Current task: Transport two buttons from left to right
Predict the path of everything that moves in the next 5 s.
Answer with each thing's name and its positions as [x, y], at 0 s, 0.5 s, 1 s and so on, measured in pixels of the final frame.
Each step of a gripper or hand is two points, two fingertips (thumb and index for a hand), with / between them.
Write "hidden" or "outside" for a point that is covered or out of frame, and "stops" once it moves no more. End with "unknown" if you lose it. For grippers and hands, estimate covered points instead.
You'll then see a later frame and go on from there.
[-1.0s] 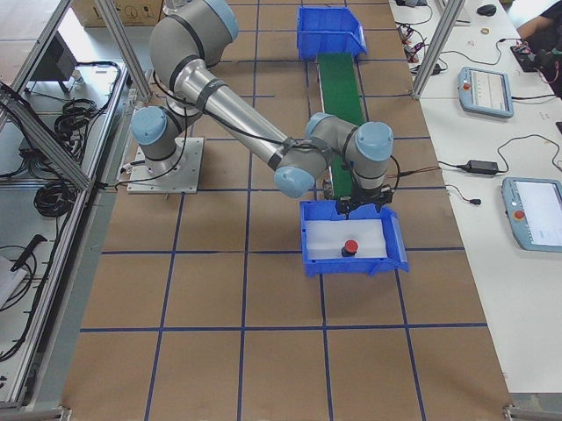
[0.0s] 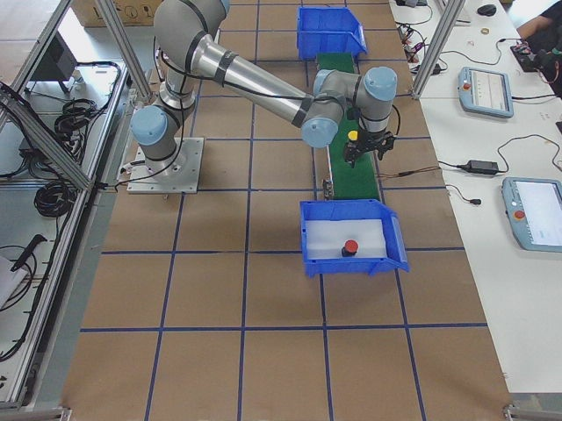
yellow push button: [352, 139] [352, 142] [352, 149] [352, 155] [353, 158] [354, 161] [359, 160] [362, 174] [363, 194] [364, 211] [358, 217]
human hand: outside outside outside outside outside outside [516, 13]/[512, 19] [505, 15]/[501, 21] [490, 18]/[486, 23] [477, 20]/[472, 25] [477, 20]/[472, 25]
robot's right gripper: [353, 165]/[379, 158] [348, 164]/[373, 158] [344, 163]/[369, 159] [345, 164]/[370, 159] [352, 165]/[376, 158] [351, 162]/[375, 156] [350, 165]/[371, 160] [354, 163]/[364, 160] [363, 177]/[374, 175] [356, 218]/[368, 217] [344, 231]/[355, 230]

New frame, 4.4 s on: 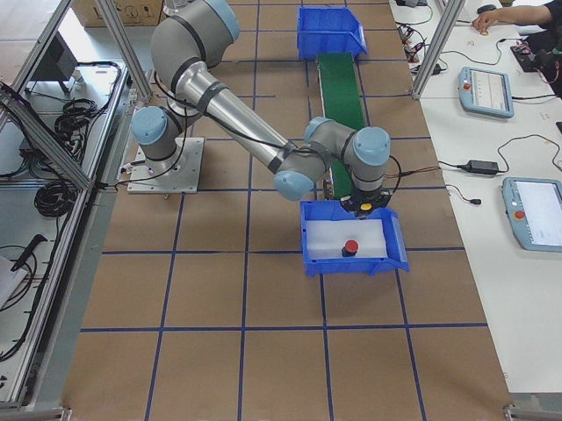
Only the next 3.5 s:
yellow push button: [364, 210] [359, 216] [353, 222] [349, 226] stops
robot's right gripper: [357, 214]/[369, 213] [345, 230]/[356, 229] [338, 230]/[360, 227] [328, 191]/[358, 192] [316, 121]/[344, 131] [311, 67]/[331, 82] [314, 56]/[324, 73] [317, 55]/[323, 73]

